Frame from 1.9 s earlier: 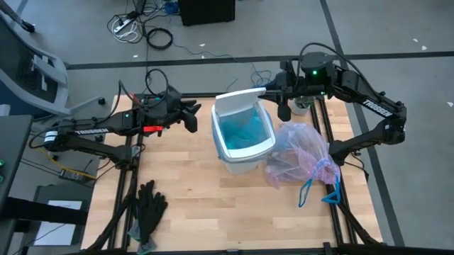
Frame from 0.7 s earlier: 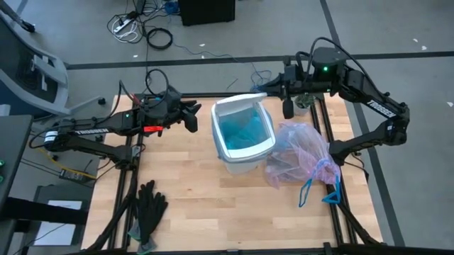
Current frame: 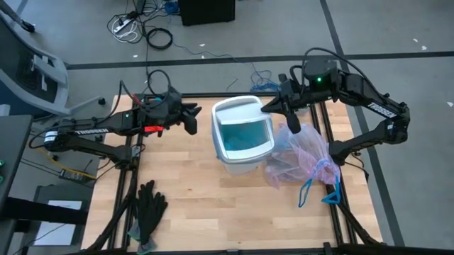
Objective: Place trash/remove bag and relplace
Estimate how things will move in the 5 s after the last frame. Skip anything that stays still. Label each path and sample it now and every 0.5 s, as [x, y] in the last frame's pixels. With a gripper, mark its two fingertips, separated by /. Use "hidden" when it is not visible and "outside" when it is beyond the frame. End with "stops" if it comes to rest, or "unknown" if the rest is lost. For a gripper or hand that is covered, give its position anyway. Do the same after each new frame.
white lidded trash bin with blue liner: [243, 134] [238, 136] [234, 139] [226, 145] [226, 145] [227, 144] [229, 143] [231, 138] [231, 135] stops
robot's left gripper: [197, 104]/[202, 108] [197, 108]/[201, 112] [199, 115]/[202, 120] [199, 122]/[202, 127] [200, 124]/[203, 129] [202, 123]/[205, 127] [202, 126]/[204, 131] [205, 131]/[206, 137] [210, 135]/[212, 139] [205, 123]/[206, 126] [195, 123]/[196, 125]
robot's right gripper: [261, 111]/[261, 111] [258, 119]/[258, 119] [243, 133]/[243, 133] [224, 152]/[224, 152] [223, 145]/[223, 145] [219, 153]/[219, 153] [224, 150]/[224, 150] [223, 137]/[223, 137] [222, 132]/[222, 132] [223, 130]/[223, 130] [244, 116]/[244, 116]

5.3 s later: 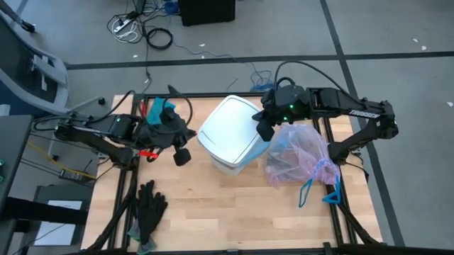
white lidded trash bin with blue liner: [233, 135] [233, 135] [240, 131] [245, 126] [245, 126] [245, 126] [236, 122] [230, 119] [226, 116] stops
robot's left gripper: [195, 131]/[196, 133] [196, 141]/[197, 143] [214, 139]/[215, 141] [210, 138]/[210, 140] [205, 141]/[206, 143] [203, 146]/[204, 148] [206, 146]/[207, 147] [206, 144]/[207, 146] [202, 141]/[203, 143] [193, 137]/[193, 139] [184, 140]/[184, 142]
robot's right gripper: [253, 117]/[253, 117] [255, 114]/[255, 114] [260, 110]/[260, 110] [268, 112]/[268, 112] [286, 129]/[286, 129] [275, 152]/[275, 152] [263, 132]/[263, 132] [248, 112]/[248, 112] [254, 110]/[254, 110] [267, 123]/[267, 123] [278, 130]/[278, 130]

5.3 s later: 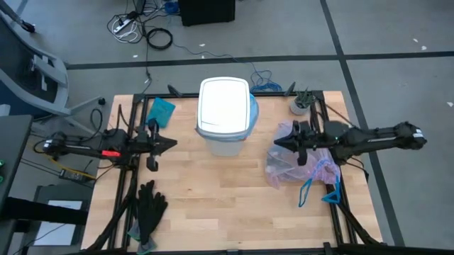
robot's left gripper: [177, 142]/[177, 144] [171, 147]/[171, 149] [171, 148]/[170, 150] [170, 147]/[169, 149] [170, 146]/[169, 148] [170, 145]/[170, 147] [170, 145]/[170, 147] [175, 151]/[174, 153] [177, 143]/[177, 145] stops
robot's right gripper: [275, 141]/[275, 141] [279, 148]/[279, 148] [290, 142]/[290, 142] [286, 140]/[286, 140] stops

